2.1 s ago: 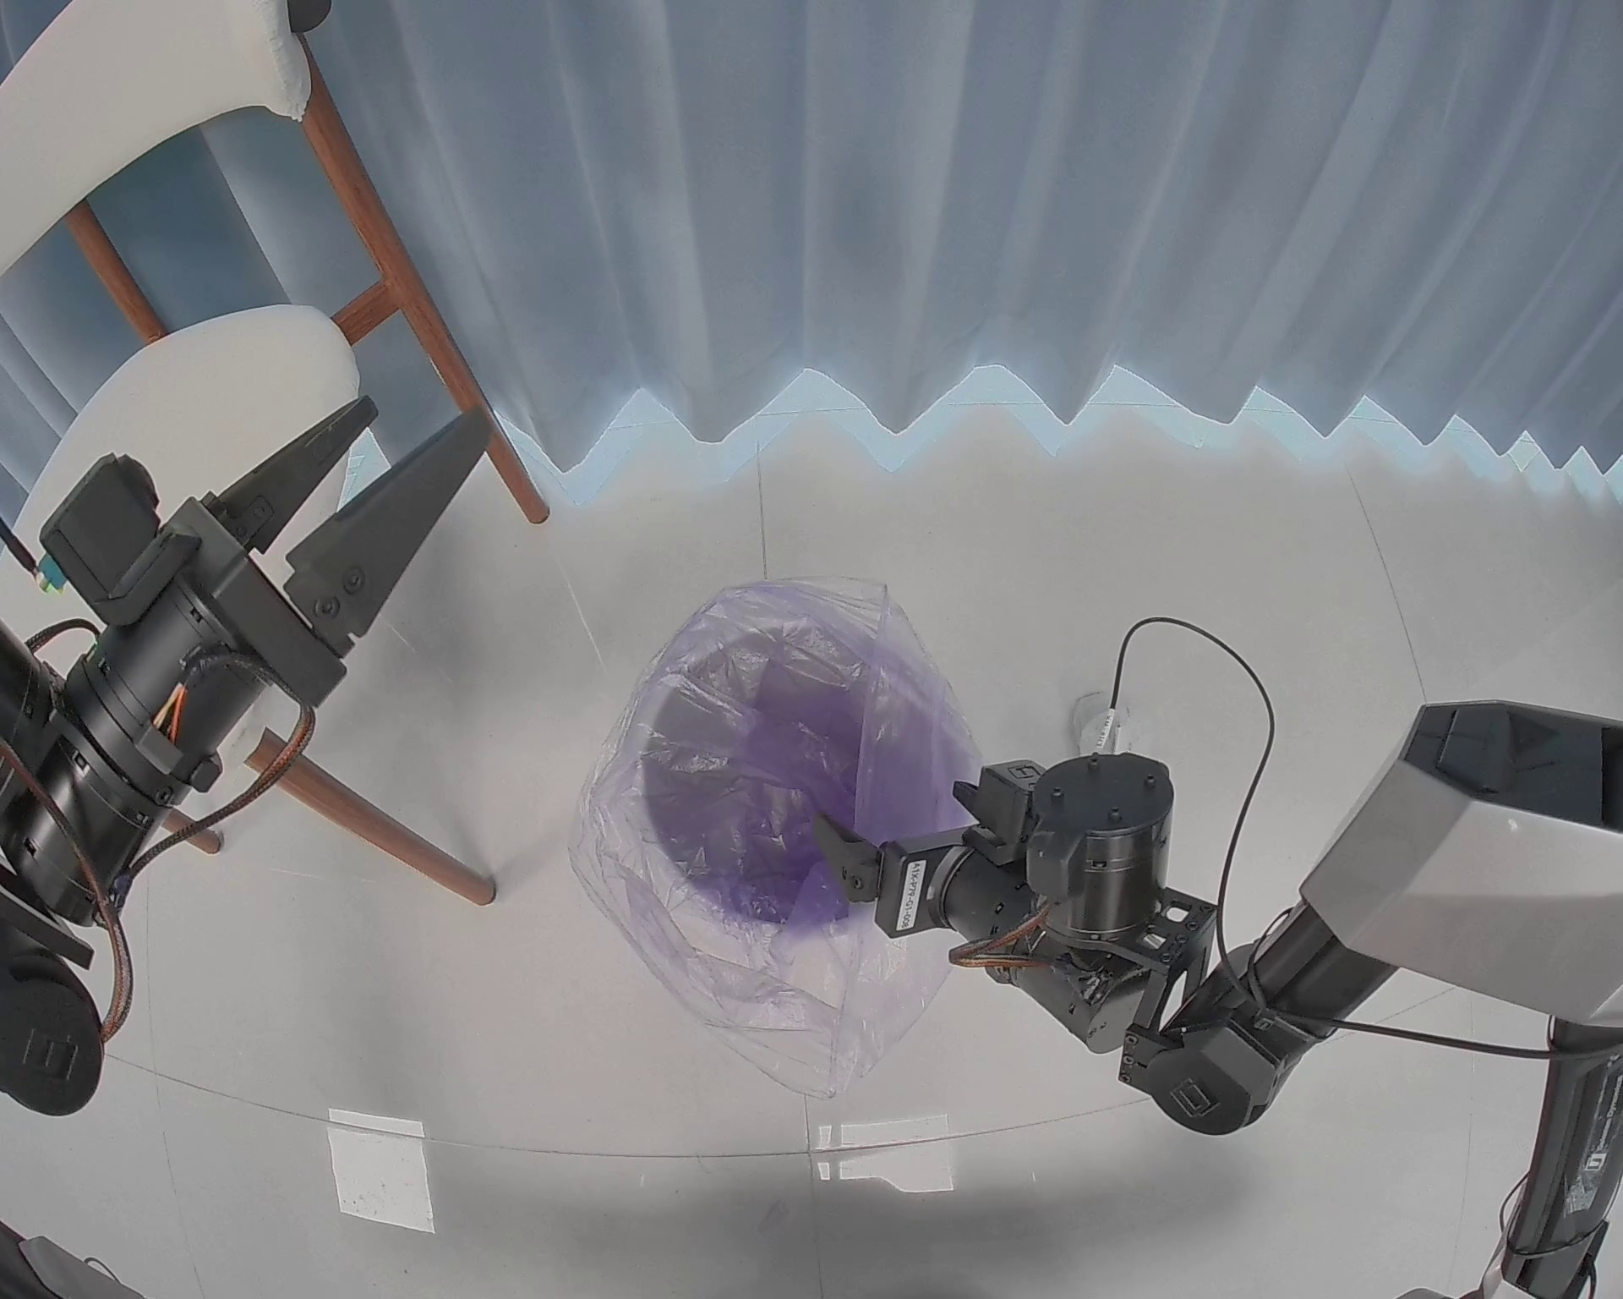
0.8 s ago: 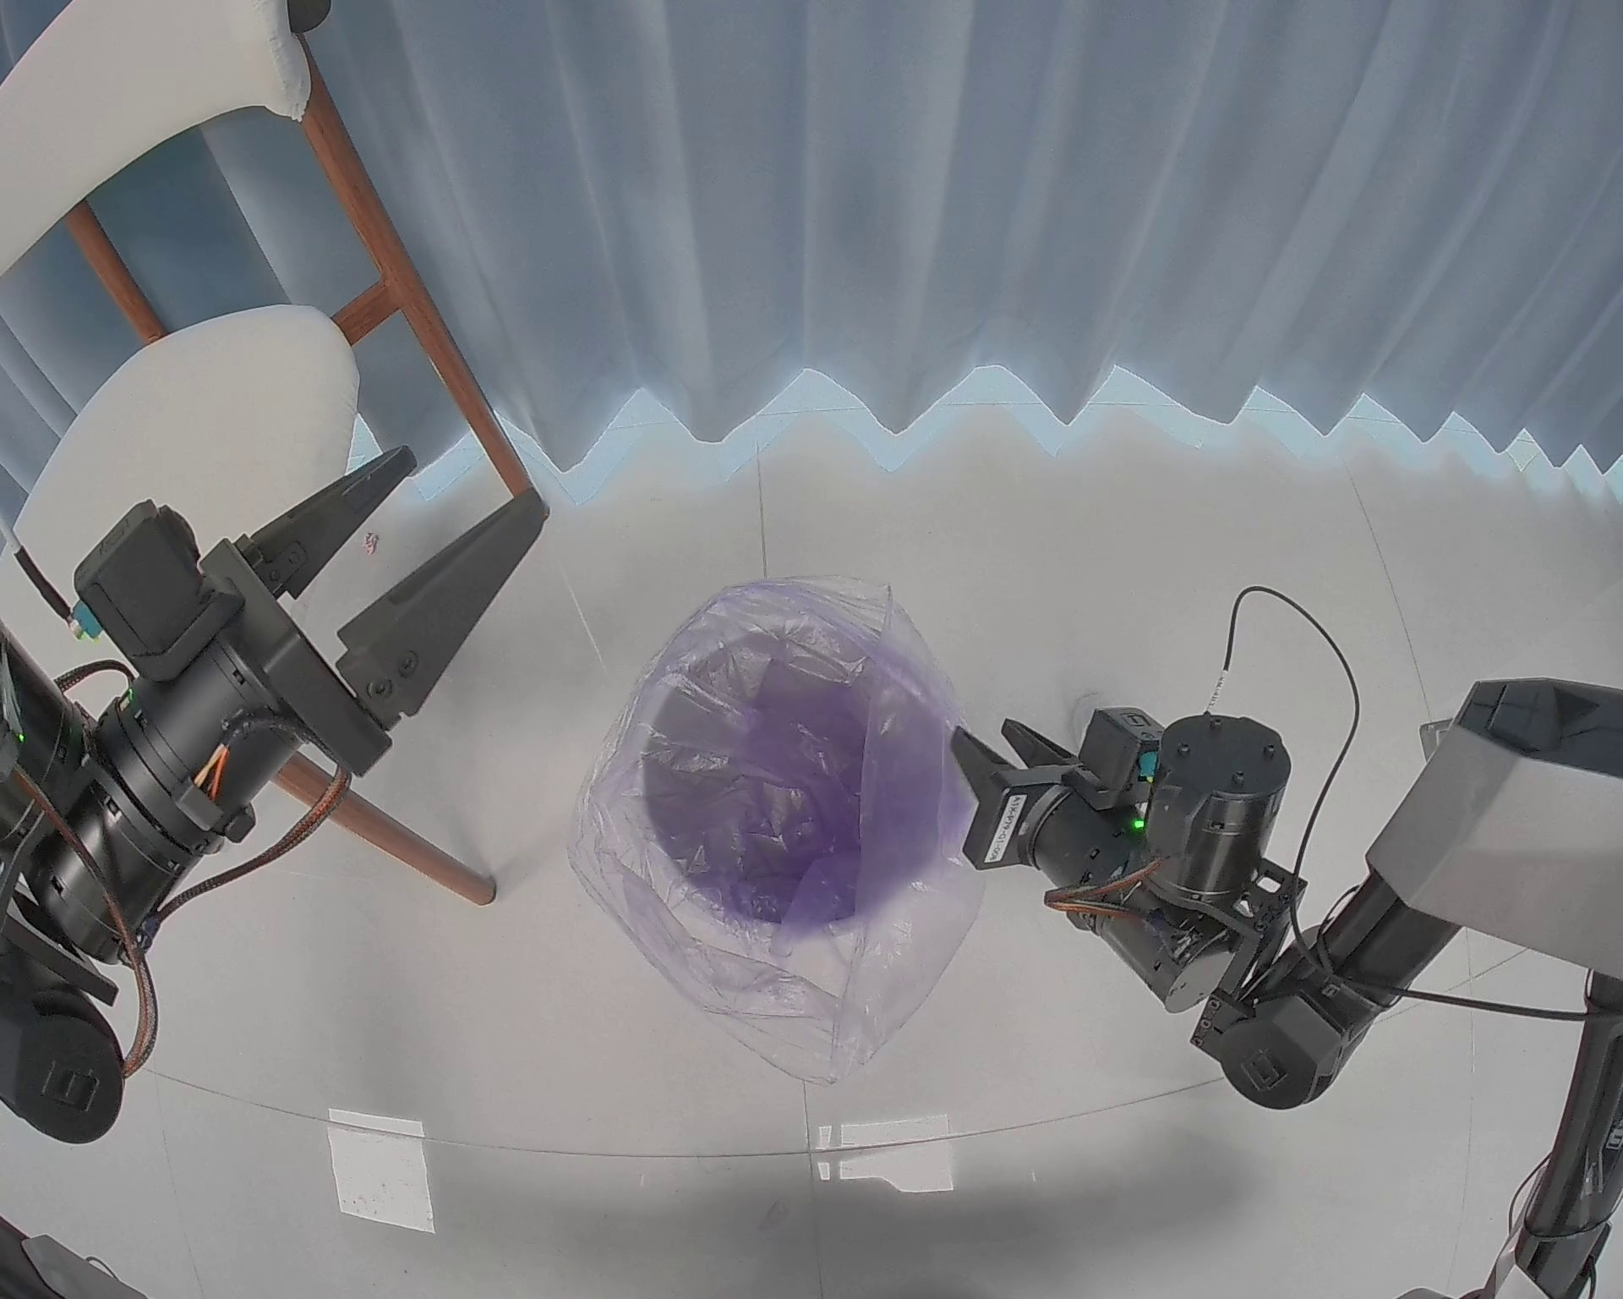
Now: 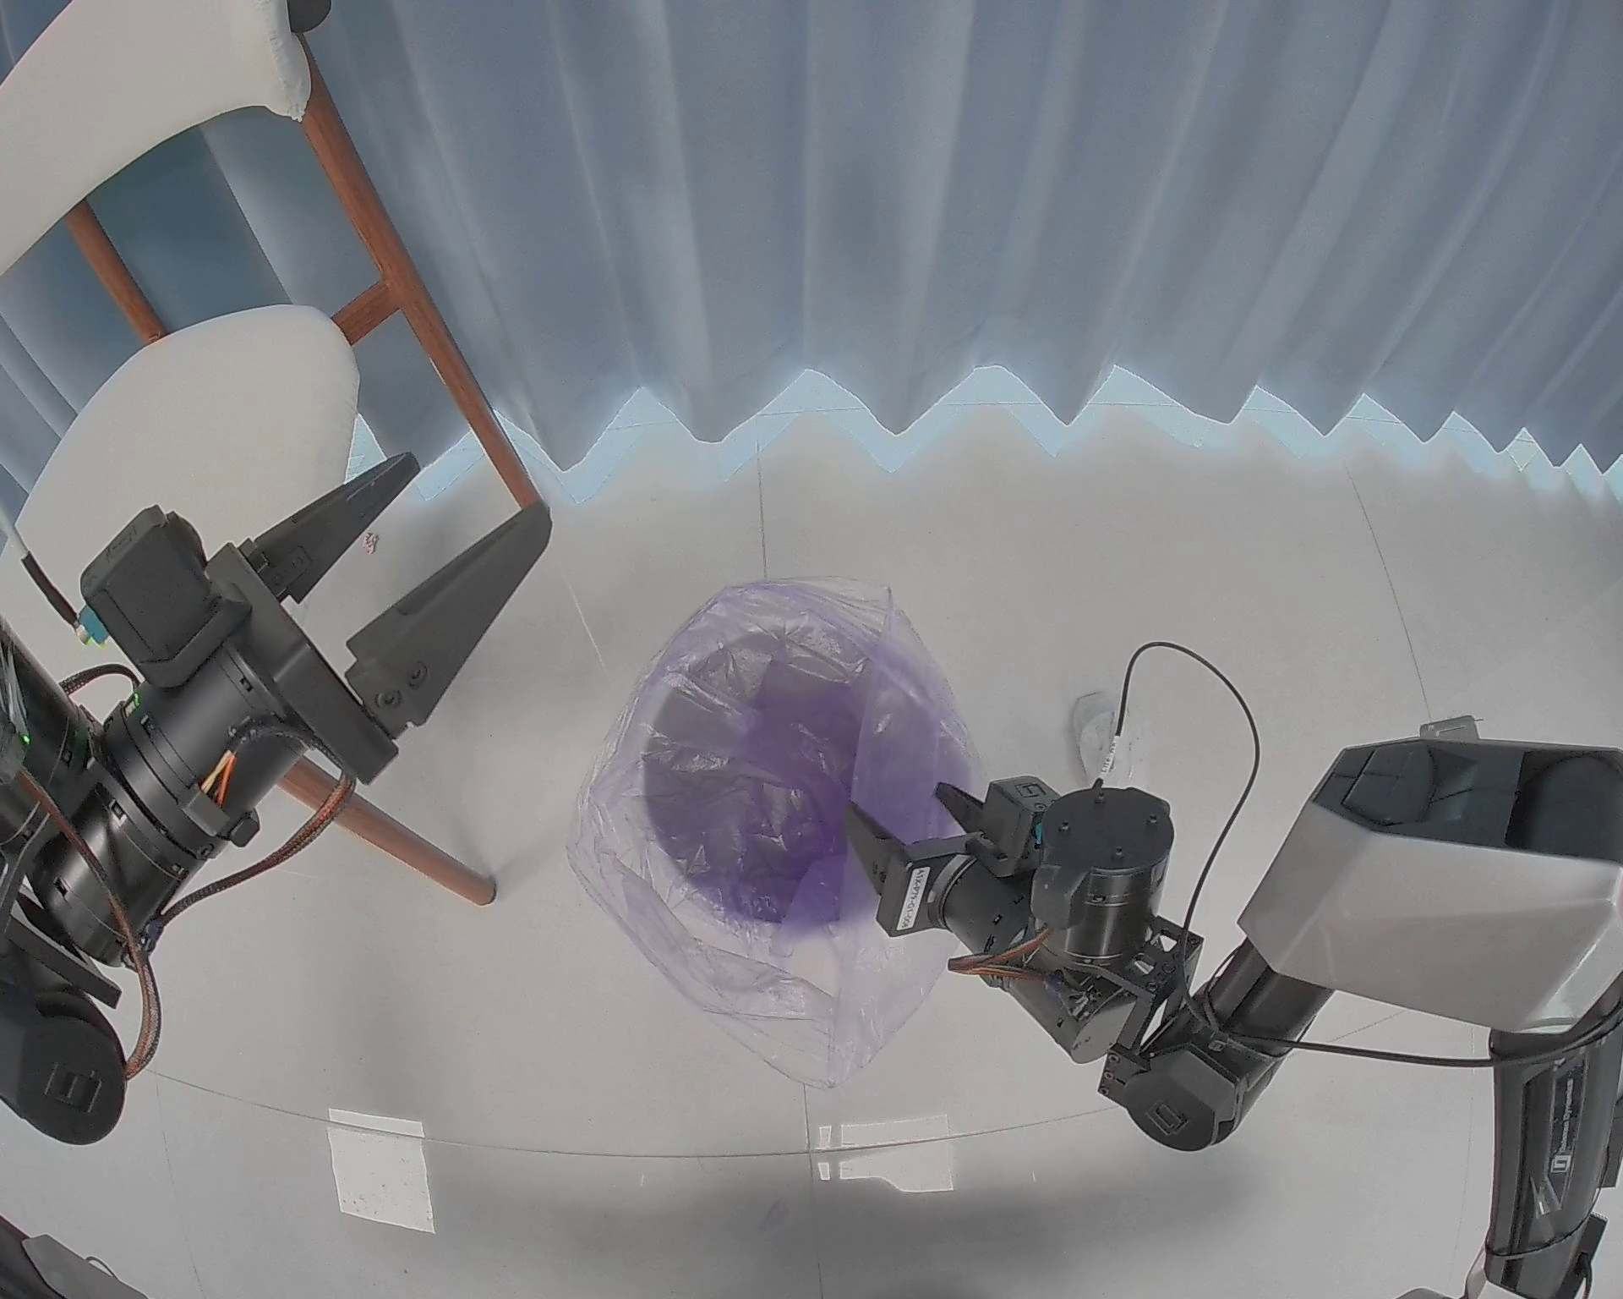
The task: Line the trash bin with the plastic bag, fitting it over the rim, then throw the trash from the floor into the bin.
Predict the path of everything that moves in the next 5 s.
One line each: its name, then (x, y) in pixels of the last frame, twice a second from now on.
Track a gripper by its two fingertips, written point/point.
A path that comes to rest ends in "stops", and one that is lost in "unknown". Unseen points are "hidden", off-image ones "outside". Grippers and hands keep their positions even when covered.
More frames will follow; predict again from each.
purple plastic bag: (781, 814) (774, 781) (790, 781) stops
robot's left gripper: (411, 466)/(535, 522) (415, 475)/(540, 534) (434, 496)/(565, 568) (445, 504)/(578, 579) (451, 507)/(586, 589) (451, 509)/(586, 591) (452, 514)/(587, 597) (452, 514)/(587, 597) (461, 512)/(598, 601) (460, 512)/(597, 600) (462, 521)/(601, 618)
robot's right gripper: (857, 811)/(942, 799) (959, 736)/(966, 736) (1035, 754)/(1042, 755) (1049, 746)/(1055, 747) (1040, 724)/(1046, 726) (1038, 773)/(1044, 774) (998, 783)/(1086, 810) (1055, 800)/(1149, 833) (1006, 801)/(1096, 845) (900, 765)/(1005, 801) (842, 843)/(954, 807)

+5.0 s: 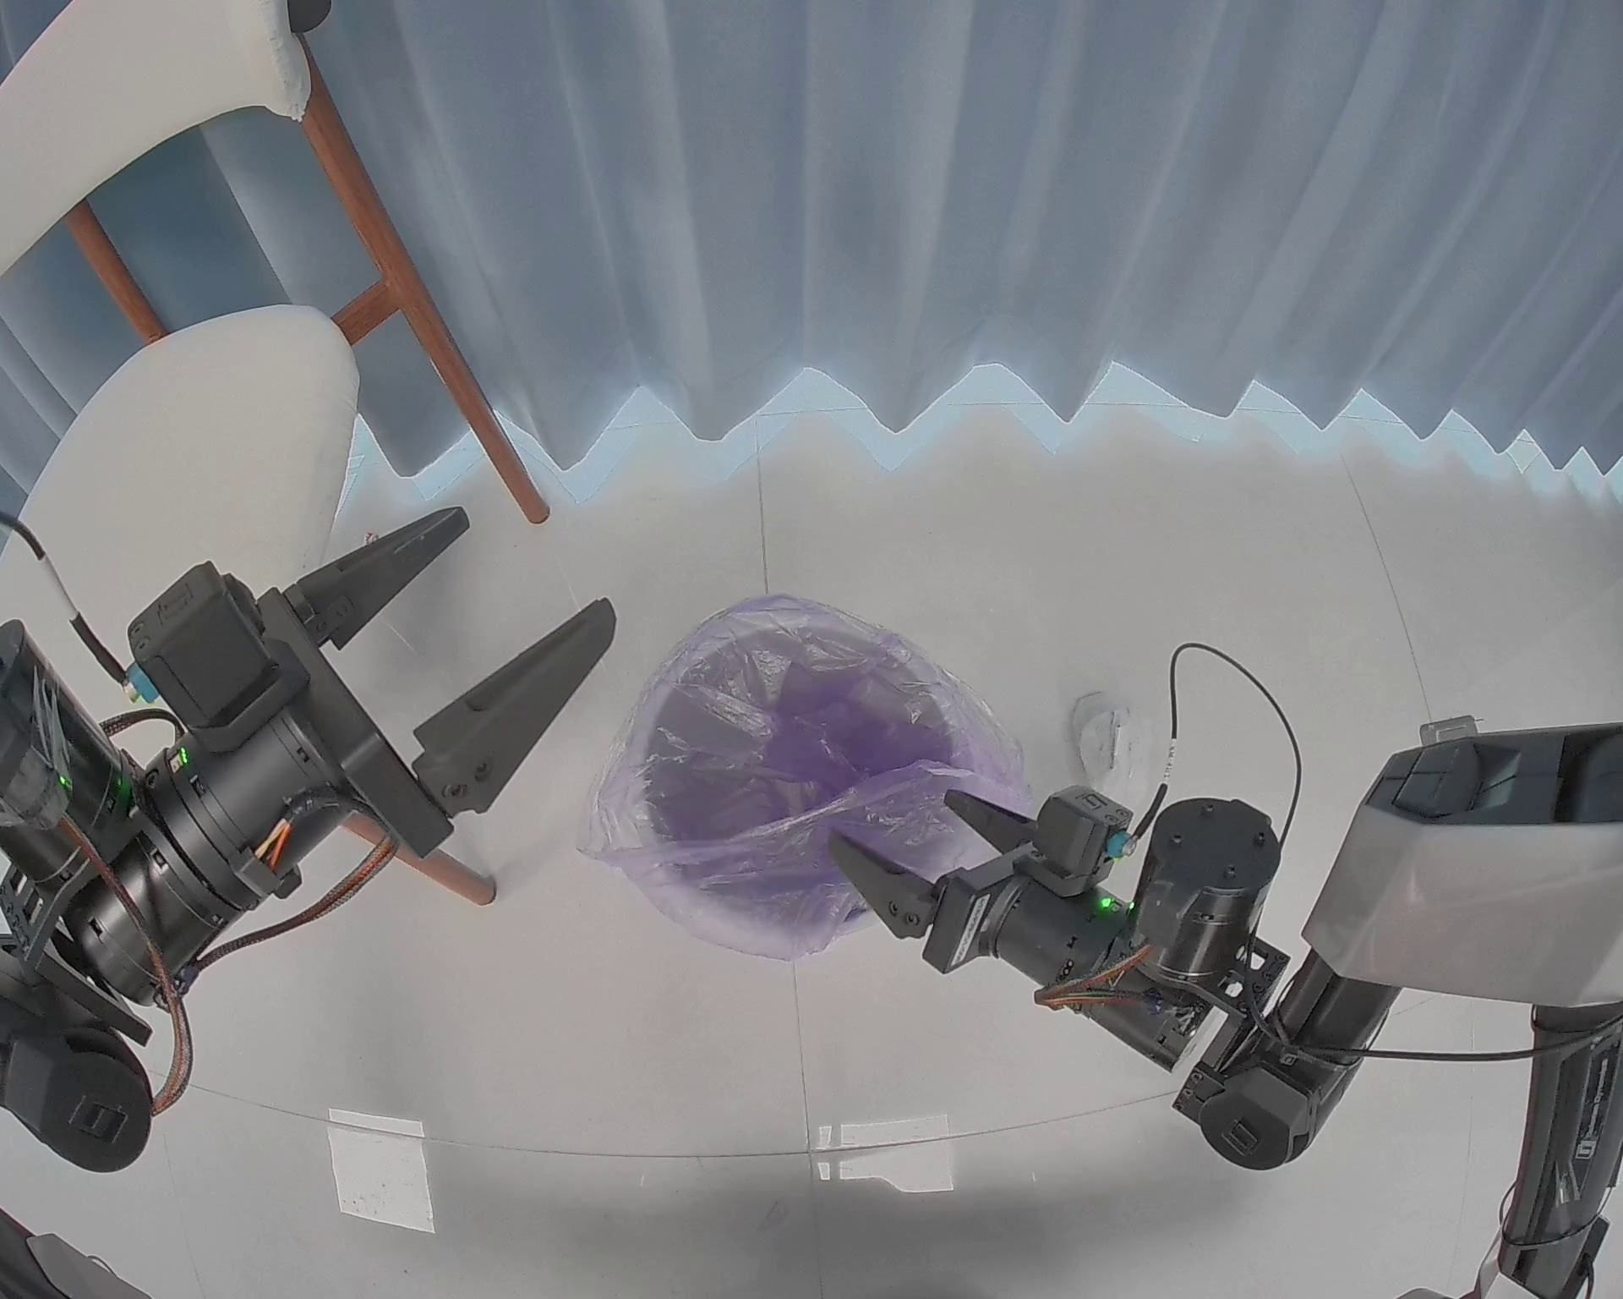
purple plastic bag: (799, 779) (799, 779) (799, 779) (801, 780) (806, 784) (808, 788) (806, 792) (805, 795) (804, 800) (804, 809) (804, 816)
robot's left gripper: (462, 521)/(601, 618) (463, 528)/(605, 631) (463, 528)/(605, 631) (477, 535)/(620, 644) (483, 537)/(627, 648) stops
robot's right gripper: (842, 843)/(954, 807) (880, 772)/(988, 745) (847, 781)/(946, 738) (841, 830)/(929, 768) (868, 862)/(886, 847) (850, 993)/(856, 989) (830, 1027)/(836, 1024) (865, 999)/(871, 997) (875, 990)/(890, 985) (803, 1066)/(916, 1038) (861, 840)/(984, 831)

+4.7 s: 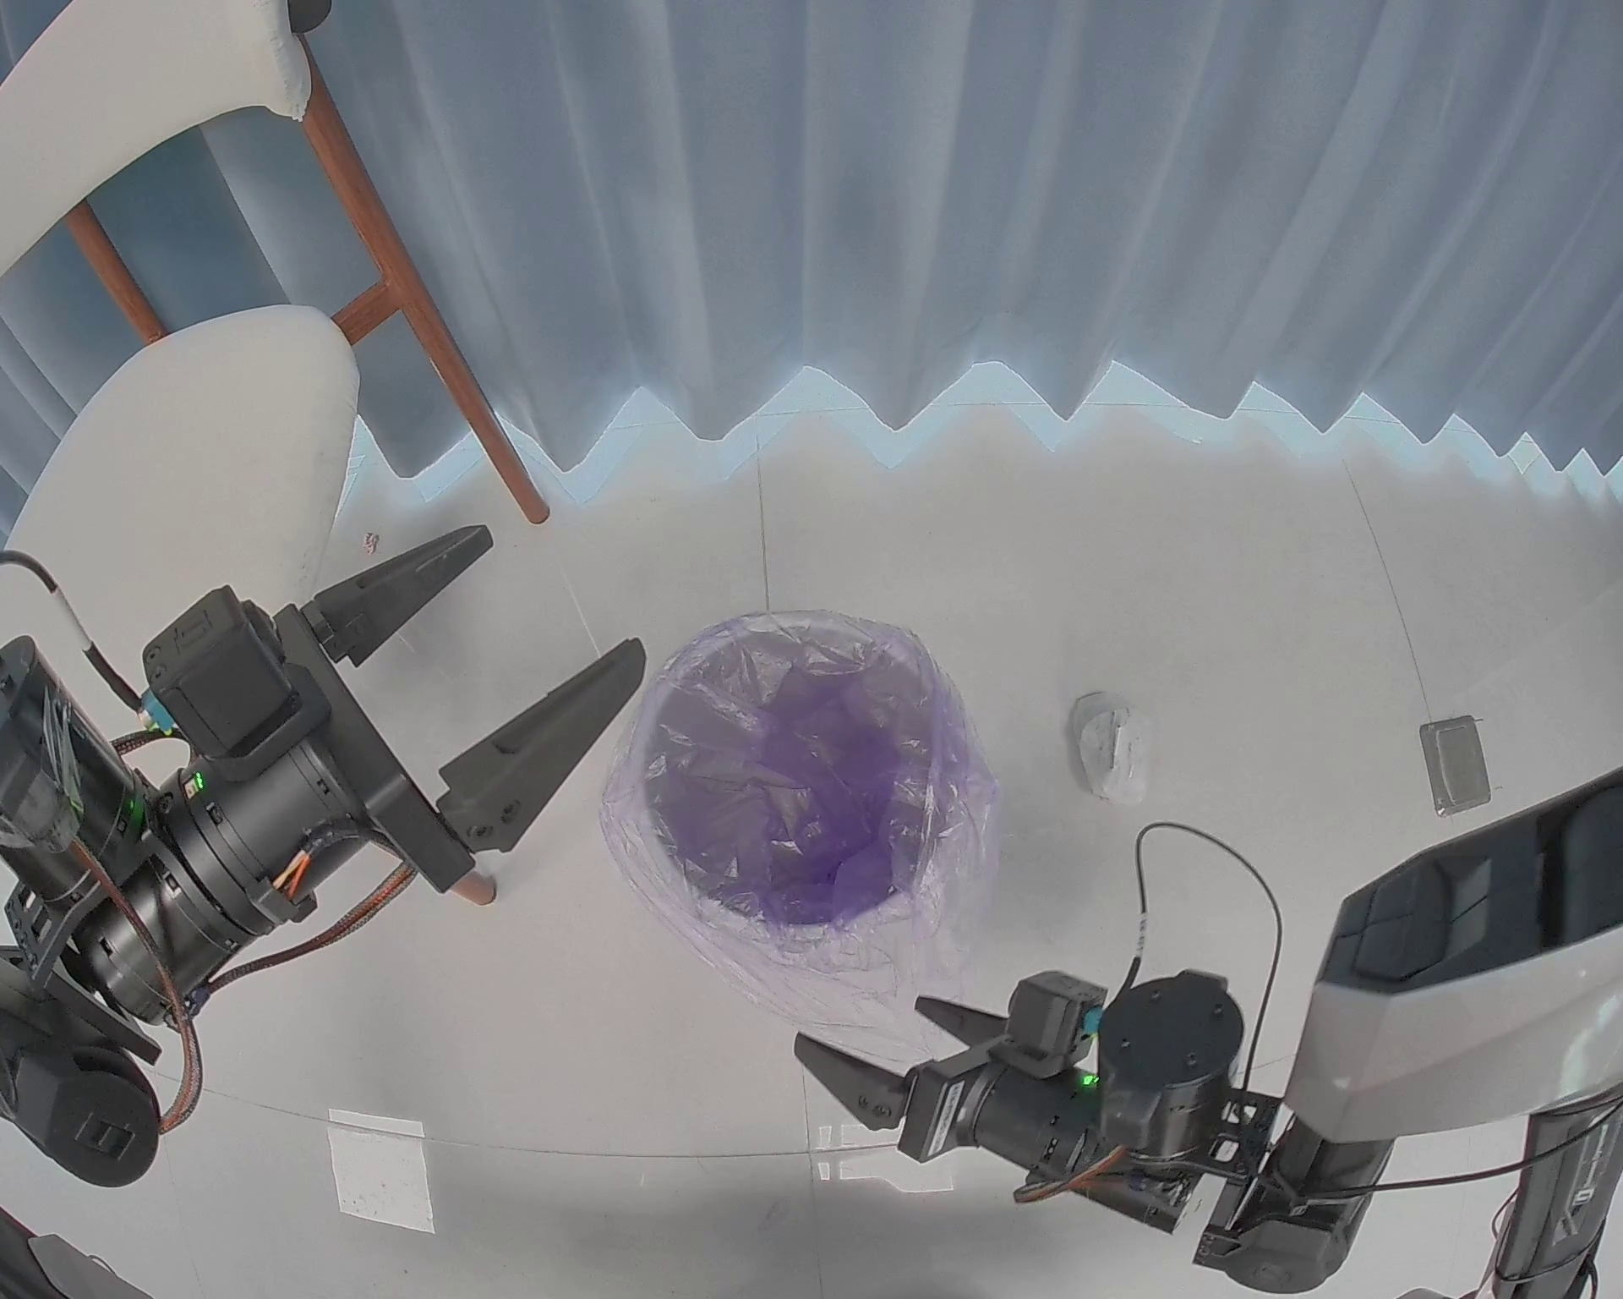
purple plastic bag: (804, 814) (804, 817) (805, 817) (806, 817) (804, 817) (809, 809) (814, 809) (814, 809) (814, 819) (814, 845) (814, 852)
round white trash bin: (799, 792) (799, 792) (799, 792) (799, 792) (799, 792) (799, 792) (799, 792) (799, 792) (799, 802) (801, 827) (801, 835)
robot's left gripper: (486, 540)/(631, 657) (485, 541)/(632, 659) (489, 551)/(635, 671) (496, 562)/(643, 687) (498, 563)/(645, 688) (508, 573)/(655, 698) (503, 559)/(652, 678) (452, 343)/(586, 333) (405, 270)/(475, 145) (314, 367)/(344, 278) (310, 396)/(351, 301)
robot's right gripper: (809, 1045)/(927, 1012) (893, 755)/(1016, 750) (923, 762)/(1040, 757) (969, 755)/(1081, 756) (999, 746)/(1099, 752) (1000, 757)/(1089, 769) (1034, 730)/(1107, 772) (1124, 601)/(1178, 682) (1098, 681)/(1175, 757) (1117, 770)/(1216, 813) (1055, 774)/(1167, 812)

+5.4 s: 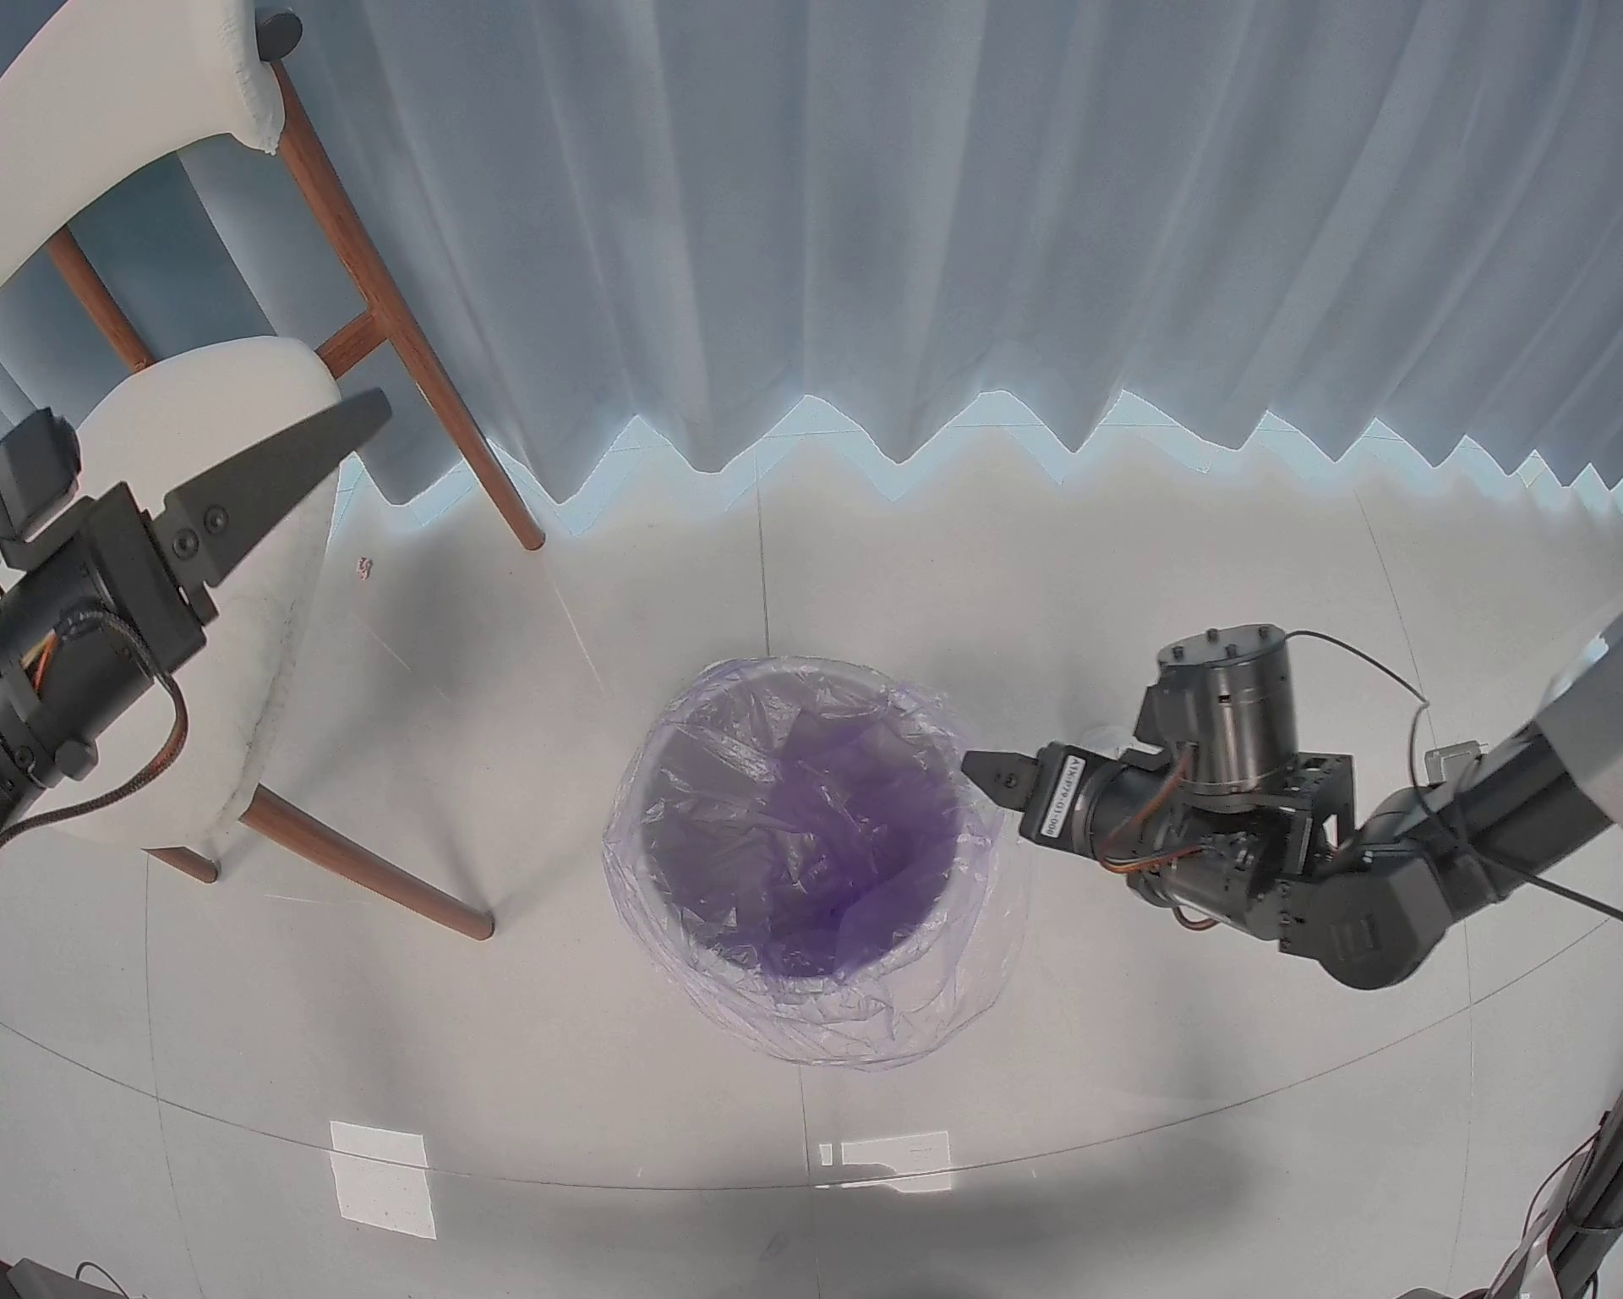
purple plastic bag: (814, 855) (819, 868) (824, 880) (842, 885) (943, 893) (951, 893) (938, 911) (915, 936) (907, 934) (916, 944) (929, 966)
round white trash bin: (801, 837) (809, 849) (817, 861) (839, 865) (948, 878) (964, 883) (951, 898) (928, 929) (916, 932) (921, 945) (932, 978)
robot's left gripper: (312, 460)/(378, 414) (344, 532)/(427, 517) (352, 538)/(442, 538) (387, 552)/(480, 560) (422, 613)/(499, 577) (517, 766)/(606, 778) (536, 821)/(628, 880) (540, 821)/(635, 879) (541, 812)/(641, 860) (523, 790)/(634, 820) (517, 785)/(638, 798)
robot's right gripper: (974, 767)/(1094, 802) (888, 811)/(1005, 835) (936, 849)/(951, 852) (1011, 850)/(1027, 854) (1135, 847)/(1147, 853) (1151, 844)/(1163, 849) (1138, 855)/(1150, 860) (1116, 884)/(1128, 887) (1107, 885)/(1119, 887) (1111, 889)/(1121, 891) (1134, 879)/(1142, 882)

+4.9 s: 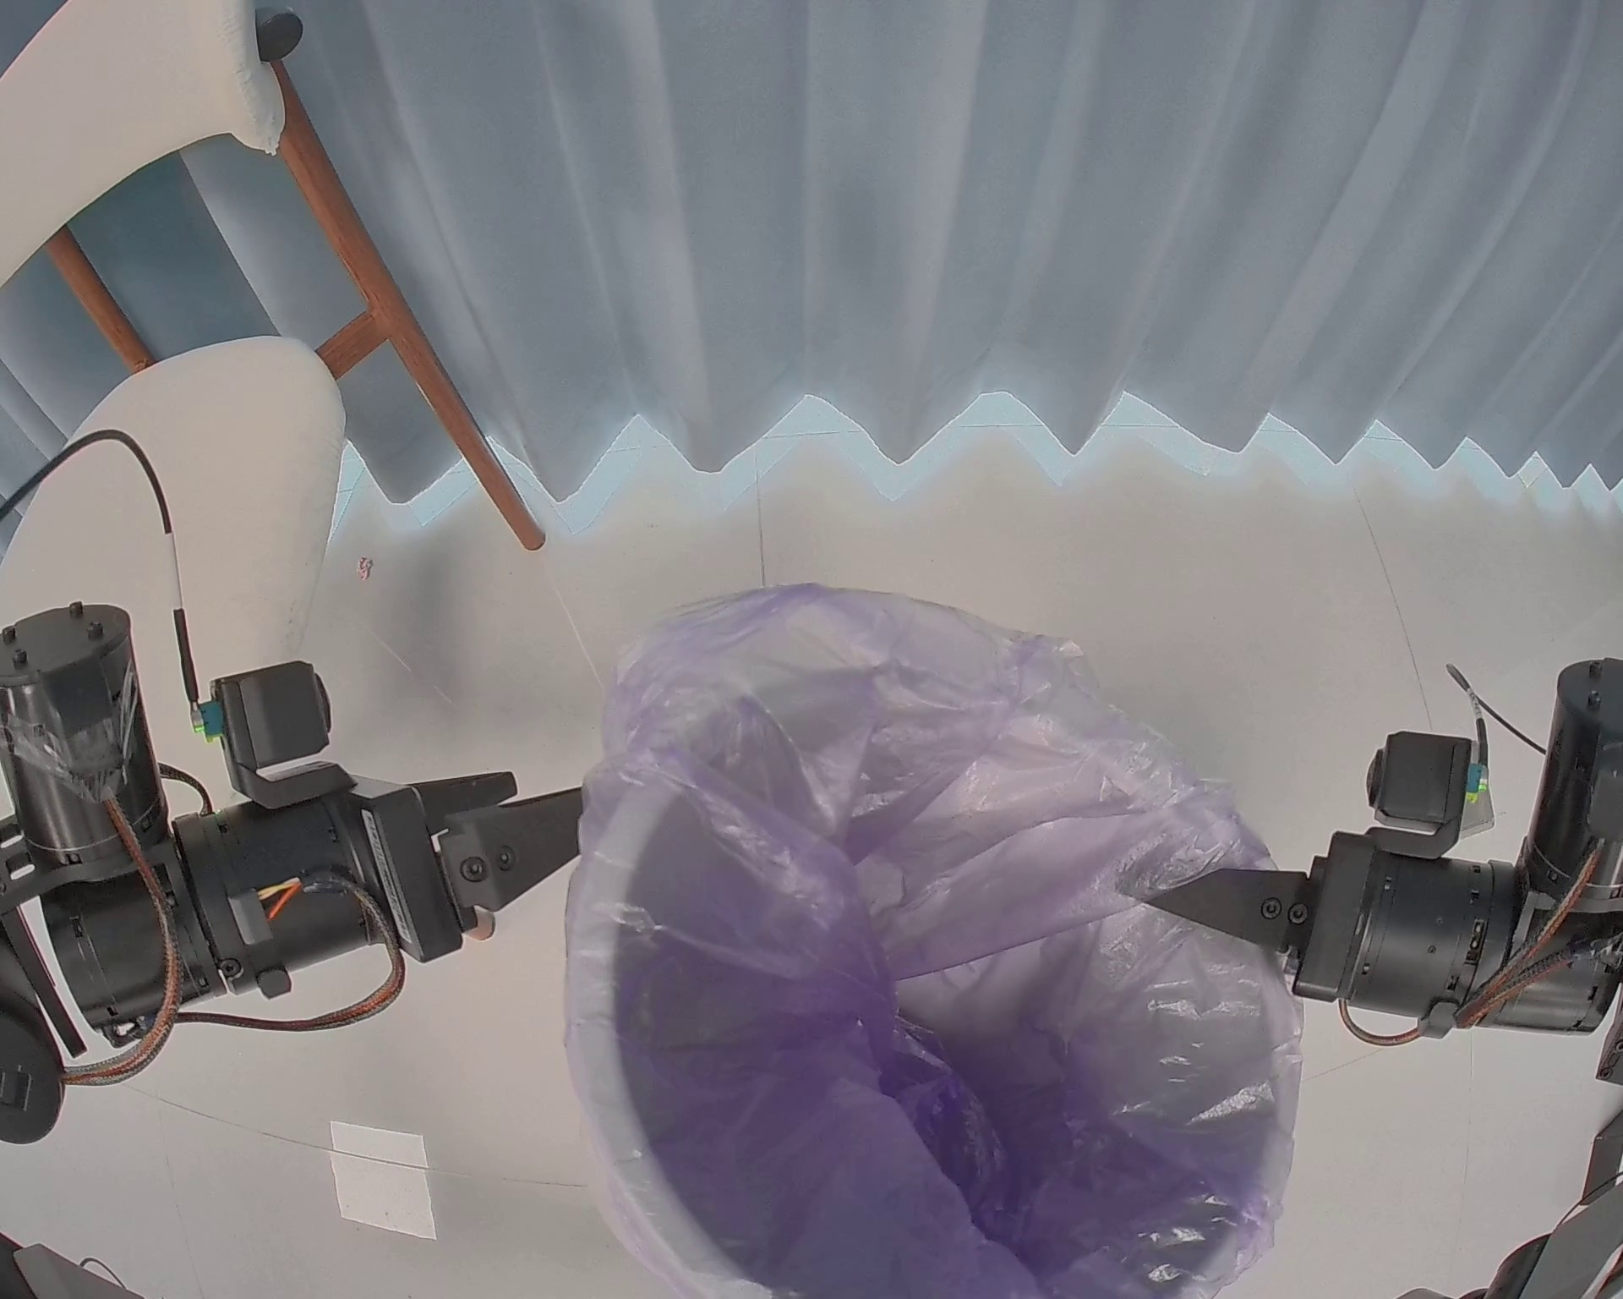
purple plastic bag: (928, 977) (935, 924) (948, 865) (975, 814) (952, 816) (916, 830) (880, 844) (870, 835) (857, 832) (875, 799) (891, 757)
round white trash bin: (931, 989) (937, 934) (954, 869) (979, 823) (955, 823) (919, 833) (882, 843) (875, 832) (862, 832) (877, 807) (890, 762)
robot's left gripper: (515, 783)/(636, 797) (517, 812)/(638, 831) (502, 855)/(623, 886) (450, 831)/(562, 867) (512, 965)/(586, 1081) (556, 958)/(632, 1046) (567, 971)/(644, 1052) (559, 998)/(641, 1077) (559, 989)/(642, 1066) (550, 978)/(651, 1042) (535, 980)/(649, 1029)
robot's right gripper: (1131, 886)/(1139, 888) (1154, 785)/(1160, 791) (1175, 751)/(1181, 759) (1197, 721)/(1202, 730) (1188, 688)/(1196, 699) (1131, 729)/(1140, 740) (1084, 747)/(1094, 756) (1088, 733)/(1098, 744) (1082, 735)/(1092, 747) (1096, 714)/(1104, 726) (1119, 676)/(1126, 691)

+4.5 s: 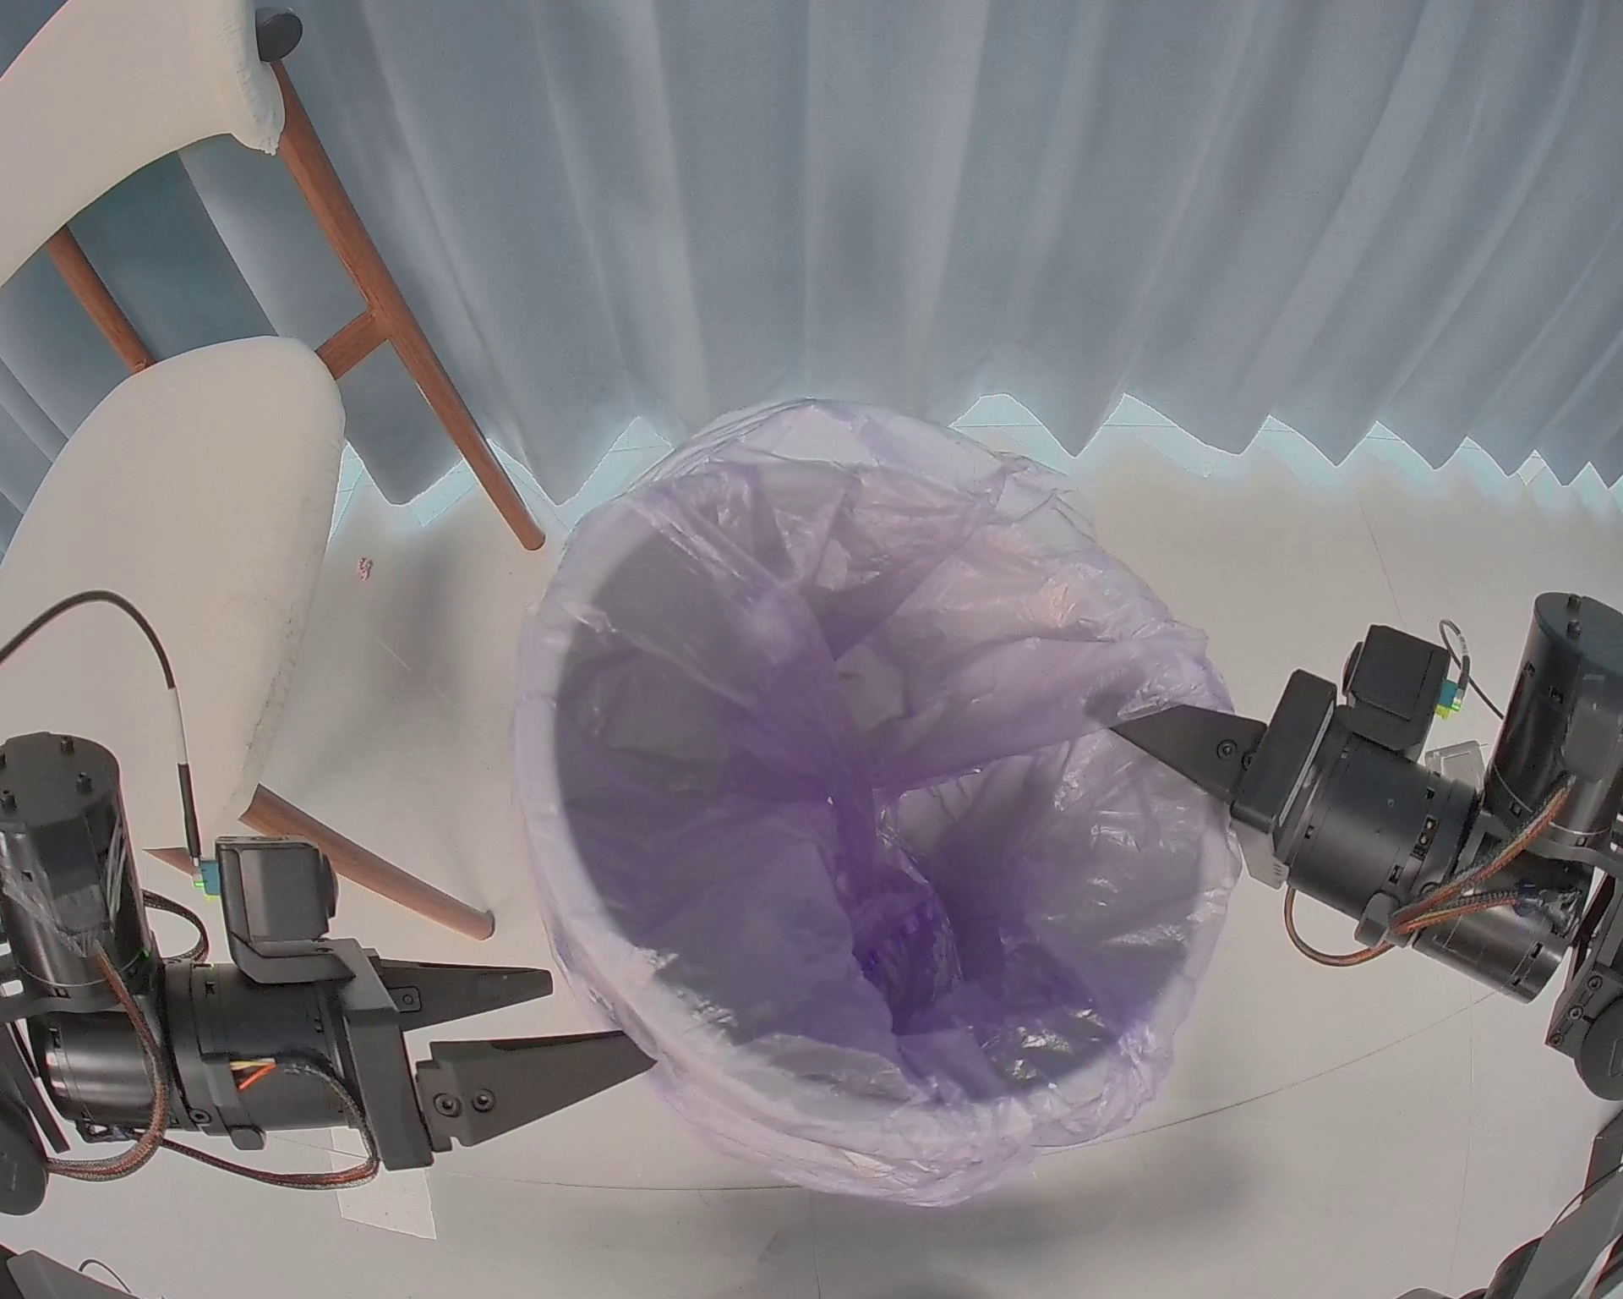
purple plastic bag: (875, 799) (891, 757) (907, 714) (914, 774) (924, 810) (883, 833) (853, 852) (839, 869) (824, 885) (811, 895) (799, 905)
round white trash bin: (877, 807) (890, 762) (903, 717) (913, 775) (922, 814) (879, 838) (847, 858) (831, 875) (814, 893) (801, 907) (789, 920)
robot's left gripper: (550, 978)/(651, 1042) (535, 980)/(649, 1029) (510, 1018)/(621, 1106) (511, 1002)/(568, 1118) (548, 921)/(619, 928) (589, 874)/(698, 862) (532, 829)/(608, 831) (522, 848)/(601, 899) (527, 864)/(609, 924) (534, 871)/(617, 934) (538, 897)/(630, 996)
robot's right gripper: (1096, 714)/(1104, 726) (1119, 676)/(1126, 691) (1148, 613)/(1154, 631) (1112, 692)/(1123, 704) (1107, 717)/(1121, 720) (1064, 769)/(1079, 770) (964, 781)/(977, 786) (953, 840)/(966, 845) (949, 871)/(974, 880) (945, 849)/(1035, 886) (950, 859)/(1044, 888)

